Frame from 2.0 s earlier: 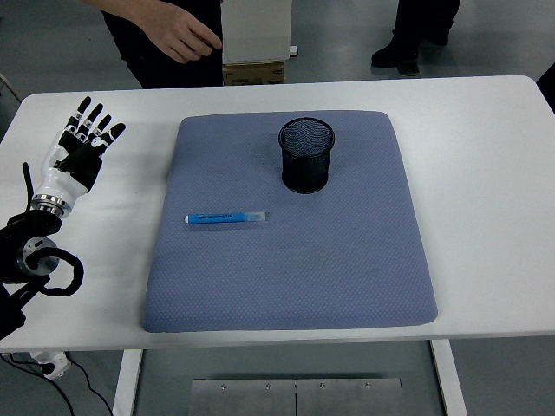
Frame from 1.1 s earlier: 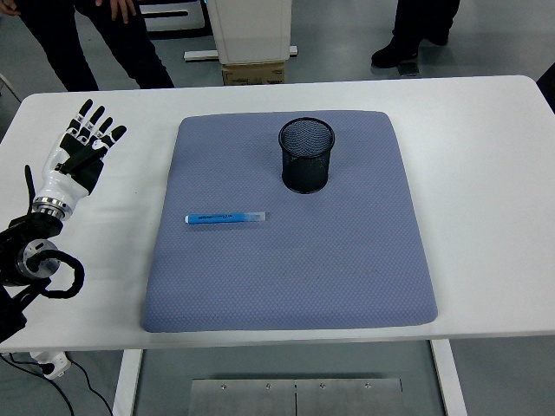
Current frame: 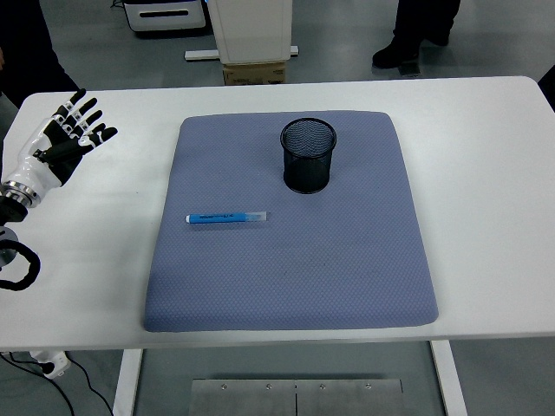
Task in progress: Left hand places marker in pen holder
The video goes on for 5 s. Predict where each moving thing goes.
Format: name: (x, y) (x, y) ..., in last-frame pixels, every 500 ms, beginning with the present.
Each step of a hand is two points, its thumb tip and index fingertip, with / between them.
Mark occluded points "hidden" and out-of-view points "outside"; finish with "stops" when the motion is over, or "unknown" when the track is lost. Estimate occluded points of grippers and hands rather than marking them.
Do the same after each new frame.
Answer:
black and white robot hand: (116, 130)/(84, 89) (178, 160)/(169, 99) (175, 215)/(203, 144) (215, 224)/(254, 158) (221, 236)/(267, 178) (218, 238)/(262, 189) (225, 232)/(255, 210) (228, 226)/(253, 213) (230, 226)/(251, 216) (230, 222)/(247, 218) (232, 227)/(251, 219)

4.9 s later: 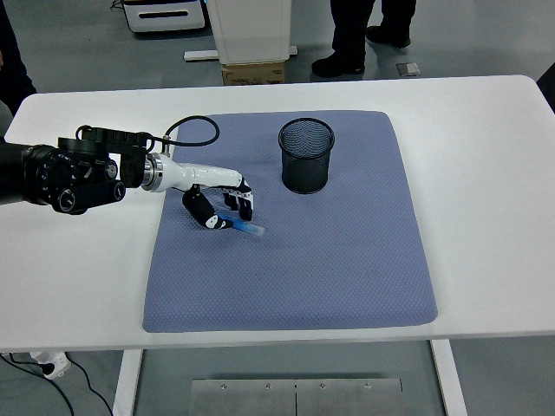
blue marker: (229, 220) (229, 220) (230, 221) (231, 221) (237, 219) (238, 213) (246, 196) (254, 170) (270, 148) (300, 137) (318, 129)
black and white robot hand: (232, 224)/(249, 219) (231, 232)/(259, 218) (236, 232)/(261, 222) (237, 232)/(257, 226) (239, 228)/(252, 228) (240, 221)/(253, 220) (248, 204)/(262, 203) (257, 180)/(272, 177) (273, 159)/(290, 154) (298, 149)/(321, 141) (316, 141)/(339, 130)

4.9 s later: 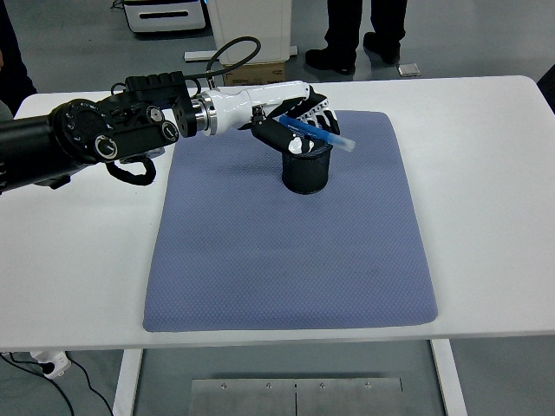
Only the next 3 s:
blue marker: (317, 133) (322, 117) (330, 108) (332, 104) (322, 136) (312, 151) (311, 152)
black and white robot hand: (314, 145)/(338, 134) (326, 127)/(343, 112) (335, 119)/(349, 99) (336, 114)/(346, 92) (337, 105)/(329, 54) (293, 72)/(263, 11) (189, 68)/(148, 25)

